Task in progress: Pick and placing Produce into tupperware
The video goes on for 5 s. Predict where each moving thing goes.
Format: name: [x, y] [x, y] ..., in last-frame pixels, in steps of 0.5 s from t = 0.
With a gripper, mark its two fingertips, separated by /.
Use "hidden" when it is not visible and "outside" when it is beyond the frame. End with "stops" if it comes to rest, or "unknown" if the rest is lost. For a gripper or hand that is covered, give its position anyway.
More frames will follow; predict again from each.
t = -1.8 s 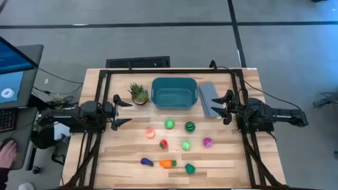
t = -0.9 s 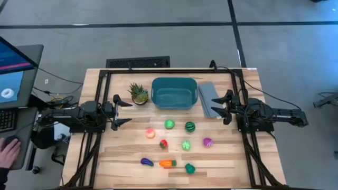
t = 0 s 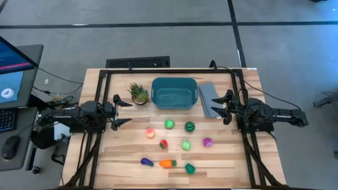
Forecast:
robot's left gripper: [133, 106]/[132, 119] [133, 106]/[132, 119] [133, 106]/[132, 119] [133, 106]/[132, 118] [130, 99]/[131, 105] [129, 97]/[131, 101] [130, 98]/[130, 99] [133, 112]/[130, 112] [134, 118]/[129, 119] [141, 125]/[136, 135] [142, 109]/[142, 124]
robot's right gripper: [211, 108]/[212, 100] [211, 108]/[212, 100] [211, 108]/[212, 100] [211, 108]/[212, 100] [211, 108]/[212, 100] [212, 107]/[212, 100] [214, 100]/[212, 99] [214, 98]/[213, 97] [213, 103]/[212, 102] stops

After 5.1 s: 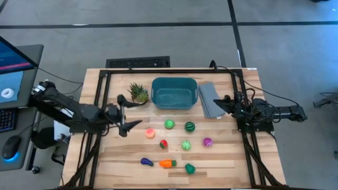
robot's left gripper: [140, 104]/[142, 119] [125, 84]/[133, 97] [125, 86]/[131, 97] [130, 96]/[131, 98] [133, 104]/[133, 106] [135, 111]/[135, 114] [138, 122]/[138, 128] [143, 125]/[143, 132] [148, 123]/[148, 131] [150, 125]/[149, 134] [151, 126]/[150, 134]
robot's right gripper: [216, 103]/[213, 100] [216, 103]/[213, 100] [216, 102]/[213, 99] [216, 101]/[214, 98] [216, 101]/[214, 98] [211, 108]/[210, 104] [201, 116]/[200, 109] stops

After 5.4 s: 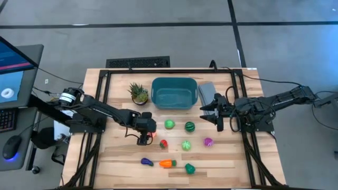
pink toy peach: [152, 133] [152, 133] [151, 133] [151, 133] [151, 133] [151, 133] [151, 133] [153, 132] [157, 121] [161, 106] [162, 93]
robot's left gripper: [152, 129]/[151, 137] [152, 128]/[151, 136] [152, 127]/[150, 136] [149, 127]/[148, 136] [152, 127]/[151, 137] [152, 129]/[151, 136] [152, 128]/[151, 136] [155, 128]/[155, 136] [161, 118]/[161, 126] [163, 102]/[165, 110] [163, 89]/[166, 97]

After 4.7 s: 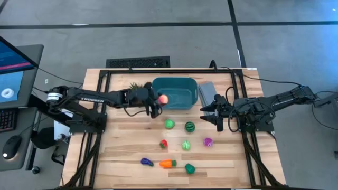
pink toy peach: [163, 100] [164, 91] [173, 89] [175, 92] [174, 94] stops
robot's left gripper: [164, 95]/[166, 103] [163, 85]/[166, 92] [174, 86]/[176, 93] [176, 90]/[177, 96] [173, 93]/[175, 100] [174, 92]/[176, 99] [175, 91]/[177, 98] [169, 88]/[171, 96] [155, 101]/[155, 112] [145, 108]/[147, 117] [141, 112]/[143, 121]
robot's right gripper: [200, 117]/[200, 109] [200, 115]/[200, 107] [200, 115]/[200, 107] [200, 116]/[200, 108] [200, 116]/[200, 108] [200, 116]/[200, 108] [200, 116]/[200, 108] [200, 117]/[201, 109] [201, 120]/[202, 112] [203, 122]/[204, 115] [214, 139]/[215, 132]

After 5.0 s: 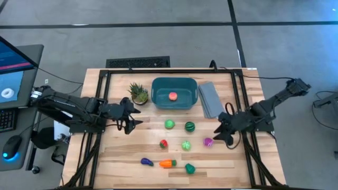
robot's right gripper: [214, 139]/[215, 132] [214, 146]/[215, 138] [210, 145]/[212, 138] [208, 142]/[210, 135] [202, 138]/[204, 133] [204, 136]/[207, 129] [207, 141]/[209, 129] [211, 147]/[209, 133] [209, 148]/[206, 135] stops

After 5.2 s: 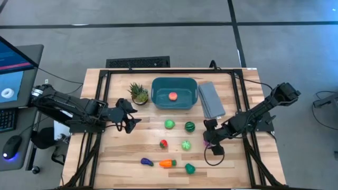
purple toy onion: [208, 143] [208, 143] [208, 143] [208, 143] [208, 143] [209, 142] [208, 138] [205, 127] [203, 117] hidden hidden
striped toy watermelon: [190, 127] [190, 127] [190, 127] [190, 127] [190, 127] [190, 127] [190, 127] [190, 127] [190, 127] [185, 128] [182, 129]
robot's right gripper: [208, 149]/[205, 135] [208, 148]/[205, 135] [208, 148]/[205, 135] [207, 149]/[204, 136] [208, 146]/[206, 135] [207, 145]/[206, 135] [207, 145]/[206, 135] [203, 138]/[204, 128] [198, 121]/[200, 112] [196, 113]/[199, 105] [198, 116]/[201, 107]

